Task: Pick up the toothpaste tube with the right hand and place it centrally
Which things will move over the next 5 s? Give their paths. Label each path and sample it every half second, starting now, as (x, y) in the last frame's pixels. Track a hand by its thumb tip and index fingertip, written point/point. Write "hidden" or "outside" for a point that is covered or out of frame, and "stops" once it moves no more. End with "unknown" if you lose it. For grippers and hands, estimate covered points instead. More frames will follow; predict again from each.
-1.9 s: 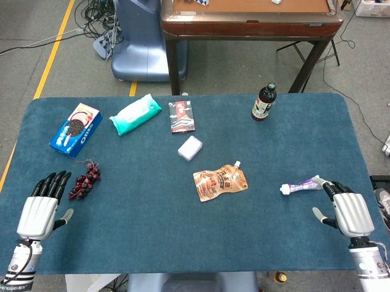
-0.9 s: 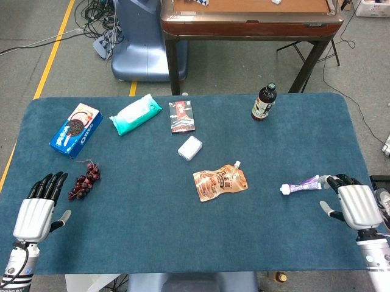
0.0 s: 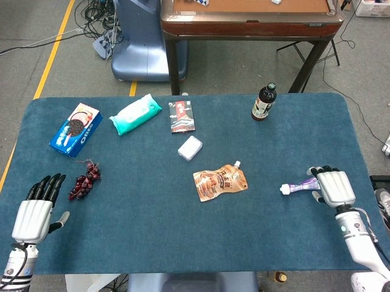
purple and white toothpaste tube: (302, 186) (302, 186) (302, 186) (302, 186) (300, 185) (285, 181) (253, 175) (219, 177) (192, 184) (187, 185) (185, 184)
left robot hand: (68, 212)/(65, 175) (68, 212)/(64, 175) (67, 212)/(64, 175) (67, 212)/(64, 175) (67, 212)/(64, 175) (73, 208)/(73, 171) (94, 200)/(102, 163) (118, 198)/(134, 168) (141, 204)/(164, 180) (148, 209)/(171, 188) (147, 209)/(170, 189)
right robot hand: (314, 192)/(308, 173) (301, 194)/(295, 176) (298, 195)/(293, 181) (299, 193)/(294, 182) (297, 191)/(293, 182) (285, 187)/(281, 177) (257, 180)/(249, 169) (225, 181)/(216, 171) (199, 187)/(189, 178) (194, 188)/(184, 179) (192, 186)/(182, 177)

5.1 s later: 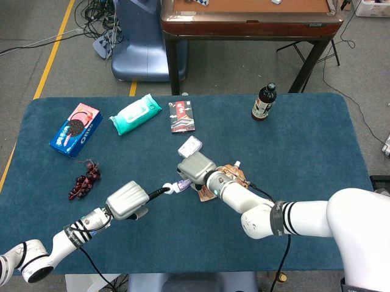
purple and white toothpaste tube: (184, 184) (183, 179) (188, 177) (186, 187) (173, 198) (156, 205) (148, 205) (140, 205) (137, 204) (135, 203) (135, 202)
left robot hand: (147, 209)/(169, 189) (144, 209)/(166, 187) (138, 200)/(155, 175) (122, 183)/(133, 157) (116, 175)/(124, 150) (123, 178)/(132, 152) (125, 178)/(134, 151) (130, 180)/(140, 153) (135, 182)/(146, 155) (139, 186)/(148, 155) (140, 185)/(147, 153)
right robot hand: (192, 186)/(182, 177) (190, 182)/(181, 173) (194, 179)/(186, 170) (188, 189)/(182, 180) (173, 201)/(169, 190) (156, 208)/(153, 196) (147, 208)/(146, 196) (139, 208)/(138, 197) (136, 207)/(135, 195) (134, 206)/(134, 194) (133, 205)/(133, 193)

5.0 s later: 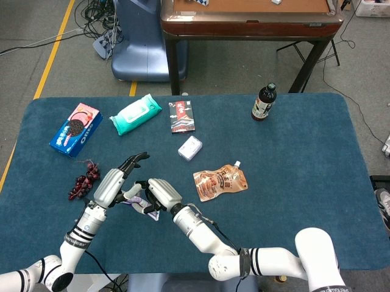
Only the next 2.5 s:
purple and white toothpaste tube: (135, 202) (153, 200) (167, 202) stops
left robot hand: (140, 185)/(147, 153) (130, 183)/(136, 150) (123, 181)/(127, 148) (119, 181)/(123, 149) (104, 182)/(101, 146) (87, 184)/(77, 145)
right robot hand: (133, 205)/(133, 193) (151, 203)/(149, 191) (167, 206)/(161, 195) (174, 210)/(155, 185) (209, 189)/(191, 161) (244, 174)/(237, 151)

